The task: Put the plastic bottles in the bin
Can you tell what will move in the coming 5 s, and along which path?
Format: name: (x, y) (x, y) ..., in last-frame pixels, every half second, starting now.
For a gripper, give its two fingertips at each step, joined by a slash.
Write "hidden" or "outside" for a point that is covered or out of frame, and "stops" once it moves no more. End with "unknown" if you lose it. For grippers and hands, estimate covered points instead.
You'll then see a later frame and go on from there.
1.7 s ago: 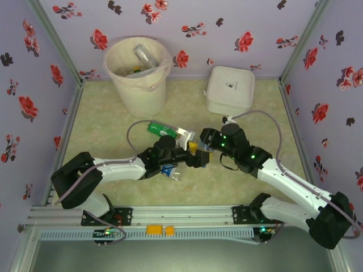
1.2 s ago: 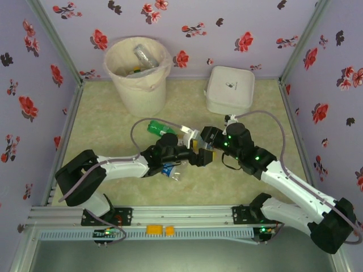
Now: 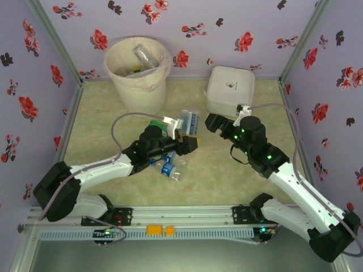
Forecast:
clear bottle with pale blue label: (189, 129) (162, 84) (144, 52) (147, 63) (149, 67) stops
robot's left gripper: (193, 135)/(200, 139) (165, 87)/(176, 91) (136, 53)/(148, 53) (133, 64)/(146, 61) (125, 58)/(144, 54) (139, 91)/(154, 89) (147, 127)/(159, 124) (149, 132)/(158, 127) (151, 131)/(159, 125) (153, 133)/(161, 126) (153, 135)/(161, 128)
robot's right gripper: (209, 116)/(226, 121) (211, 121)/(230, 125) (205, 133)/(224, 134) (206, 133)/(225, 134) (199, 135)/(218, 133) (187, 140)/(202, 132) (182, 148)/(195, 138) (184, 151)/(196, 140) (182, 151)/(194, 139) (182, 152)/(193, 141) (178, 150)/(189, 139)

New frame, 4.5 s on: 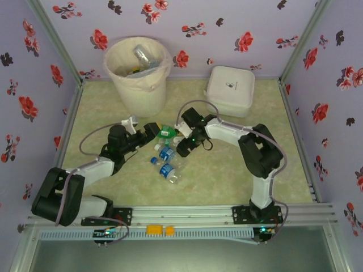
clear bottle with white label and green band: (177, 142) (176, 142) (178, 139) (181, 130) (181, 124) (181, 123) (175, 120) (149, 103) (124, 70) (125, 39) (130, 67)
green bottle with yellow cap: (166, 131) (166, 131) (166, 122) (167, 119) stops
robot's left gripper: (153, 133)/(161, 126) (153, 136)/(161, 128) (153, 136)/(161, 129) (156, 133)/(165, 127) (176, 128)/(186, 121) (182, 127)/(189, 122) (181, 125)/(186, 121) (153, 110)/(160, 106) (121, 69)/(132, 66) (119, 38)/(131, 36) (126, 52)/(146, 48)
robot's right gripper: (182, 152)/(193, 141) (178, 150)/(189, 139) (181, 149)/(188, 142) (185, 142)/(193, 136) (183, 138)/(192, 133) (182, 138)/(190, 133) (181, 139)/(192, 133) (183, 139)/(198, 131) (187, 135)/(204, 130) (186, 140)/(204, 134) (187, 142)/(205, 137)

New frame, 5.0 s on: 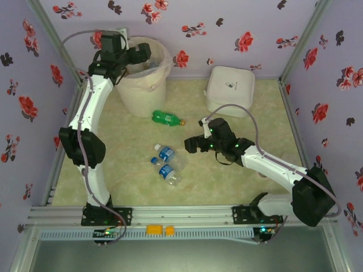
green bottle with yellow cap: (167, 118) (167, 118) (167, 118) (167, 119) (167, 119) (172, 117) (183, 121) (180, 124) (175, 124) (159, 105) (131, 63)
robot's left gripper: (126, 52)/(146, 48) (113, 56)/(134, 53) (121, 118)/(136, 112) (125, 143)/(135, 133) (126, 144)/(136, 134) (135, 137)/(145, 127) (160, 130)/(171, 121) (171, 125)/(181, 118) (174, 121)/(179, 117) (155, 104)/(161, 100) (121, 48)/(130, 45)
robot's right gripper: (187, 142)/(205, 137) (182, 136)/(199, 129) (174, 128)/(189, 118) (165, 122)/(178, 112) (164, 126)/(173, 120) (169, 126)/(176, 123) (181, 128)/(189, 124) (177, 133)/(184, 129) (174, 135)/(181, 130) (176, 134)/(189, 125) (186, 136)/(201, 129)

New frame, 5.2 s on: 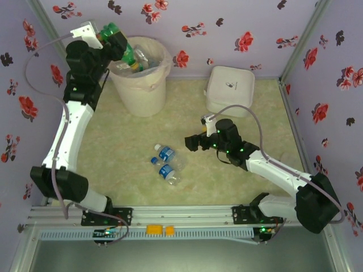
green bottle with yellow cap: (121, 46) (128, 57) (139, 66) stops
blue-label bottle with white cap: (170, 156) (170, 156) (170, 156) (170, 156) (170, 156) (170, 156) (170, 155) (172, 152) (180, 135) (185, 121) (184, 117)
robot's left gripper: (111, 36)/(121, 33) (120, 49)/(130, 46) (113, 52)/(133, 47) (113, 77)/(131, 72) (131, 130)/(143, 123) (130, 145)/(140, 135) (132, 145)/(142, 135) (138, 137)/(148, 127) (145, 129)/(155, 121) (156, 118)/(167, 112) (169, 114)/(181, 113)
robot's right gripper: (187, 137)/(203, 130) (190, 138)/(207, 130) (190, 139)/(207, 131) (184, 148)/(201, 140) (174, 157)/(187, 149) (174, 167)/(186, 158) (175, 165)/(185, 157) (177, 163)/(185, 156) (185, 147)/(195, 142) (189, 135)/(199, 131) (185, 132)/(193, 127)

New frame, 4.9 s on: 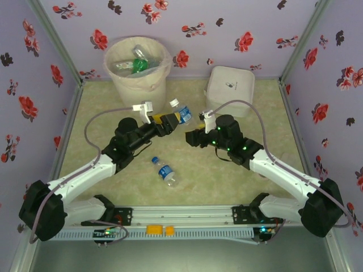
blue-label bottle with white cap: (185, 117) (183, 117) (182, 115) (151, 74) (124, 47) (118, 47) (126, 55) (129, 56) stops
robot's left gripper: (167, 115)/(179, 114) (174, 112)/(185, 111) (177, 109)/(184, 109) (151, 67)/(161, 67) (111, 33)/(125, 31) (111, 38)/(125, 37) (108, 49)/(129, 47) (101, 44)/(124, 39) (120, 98)/(138, 95) (117, 137)/(132, 129) (115, 152)/(126, 139)
robot's right gripper: (186, 133)/(195, 128) (182, 133)/(190, 128) (182, 134)/(191, 128) (186, 135)/(202, 128) (192, 136)/(210, 131) (197, 136)/(216, 131) (198, 138)/(216, 133) (197, 139)/(216, 135) (186, 147)/(204, 140) (167, 168)/(183, 158) (164, 182)/(177, 171)

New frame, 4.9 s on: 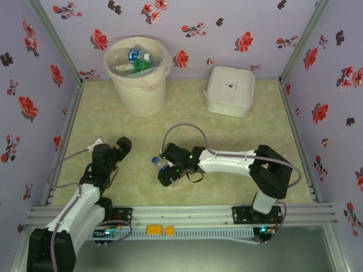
blue-label bottle with blue cap: (165, 172) (165, 172) (165, 158) (164, 147) (163, 137) (162, 128) (142, 109) (117, 54) (132, 45) (130, 53) (129, 62)
robot's left gripper: (115, 153)/(126, 140) (115, 149)/(126, 137) (119, 146)/(129, 133) (139, 133)/(148, 124) (156, 127)/(162, 121) (161, 124)/(165, 120) (140, 104)/(145, 100) (111, 50)/(120, 47) (129, 41)/(137, 37) (120, 49)/(131, 45) (113, 53)/(132, 46)
robot's right gripper: (164, 179)/(179, 168) (167, 183)/(175, 176) (165, 173)/(173, 167) (165, 146)/(173, 142) (156, 142)/(163, 137) (158, 142)/(164, 137) (170, 135)/(185, 128) (193, 135)/(212, 131) (198, 135)/(218, 132) stops

